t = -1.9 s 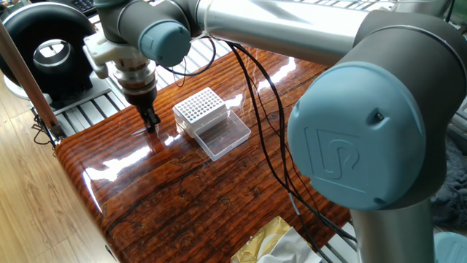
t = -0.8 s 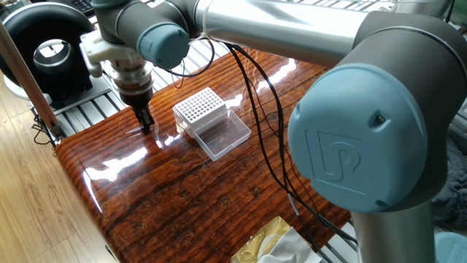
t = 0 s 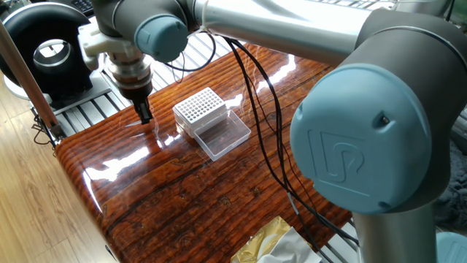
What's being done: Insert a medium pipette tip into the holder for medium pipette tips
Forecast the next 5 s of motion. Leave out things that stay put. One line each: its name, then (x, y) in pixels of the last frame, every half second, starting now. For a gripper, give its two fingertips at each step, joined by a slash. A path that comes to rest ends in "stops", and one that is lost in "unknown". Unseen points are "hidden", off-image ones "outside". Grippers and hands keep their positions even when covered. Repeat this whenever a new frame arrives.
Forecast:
clear pipette tip: (138, 123) (142, 118) (151, 109) (158, 102) (164, 95) (174, 89) (187, 82) (197, 82) (206, 85) (210, 90) (212, 97)
gripper: (146, 121)/(146, 120) (152, 115)/(152, 115) (158, 107)/(158, 107) (165, 100)/(165, 100) (170, 93)/(170, 93) (180, 85)/(180, 84) (192, 79)/(192, 79) (203, 80)/(203, 80) (210, 84)/(210, 83) (213, 88)/(213, 87) (215, 94)/(215, 94)

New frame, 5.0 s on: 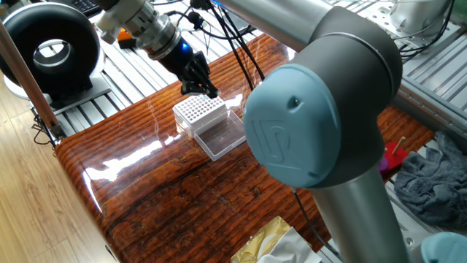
clear pipette tip: (212, 97) (217, 97) (216, 101) (216, 102) (217, 102) (217, 103) (217, 103) (217, 104) stops
gripper: (215, 95)/(215, 94) (220, 93)/(220, 93) (218, 97)/(218, 97) (218, 98)/(218, 98) (219, 99)/(219, 98) (219, 99)/(219, 99) (219, 100)/(219, 99) (219, 101)/(219, 101) stops

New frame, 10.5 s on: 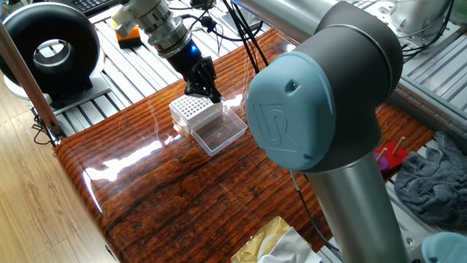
clear pipette tip: (217, 103) (215, 103) (214, 103) (214, 103) (214, 103) (213, 102) (213, 101) (213, 100) (217, 100) (223, 101) (229, 102)
gripper: (217, 100)/(218, 98) (216, 101)/(217, 99) (215, 100)/(216, 98) (214, 100)/(215, 99) (214, 100)/(215, 99) (213, 101)/(215, 98) (213, 100)/(215, 95) (212, 100)/(214, 93) (212, 98)/(214, 94) (212, 96)/(213, 94) (216, 82)/(217, 81)

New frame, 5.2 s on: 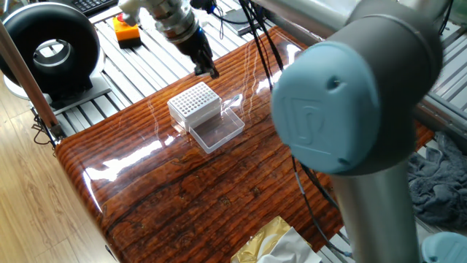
gripper: (216, 77)/(216, 75) (209, 57)/(209, 57) (195, 69)/(195, 69) (189, 77)/(189, 77) (189, 75)/(189, 75) (191, 75)/(191, 74) (201, 76)/(201, 76) (211, 80)/(211, 80) (220, 83)/(220, 83) (225, 88)/(225, 88) (232, 95)/(232, 95)

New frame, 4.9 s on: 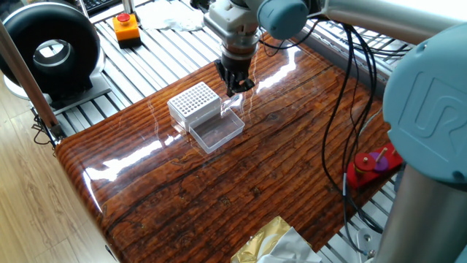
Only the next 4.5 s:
gripper: (231, 94)/(231, 94) (237, 102)/(234, 100) (237, 103)/(234, 101) (238, 101)/(234, 98) (236, 101)/(231, 97) stops

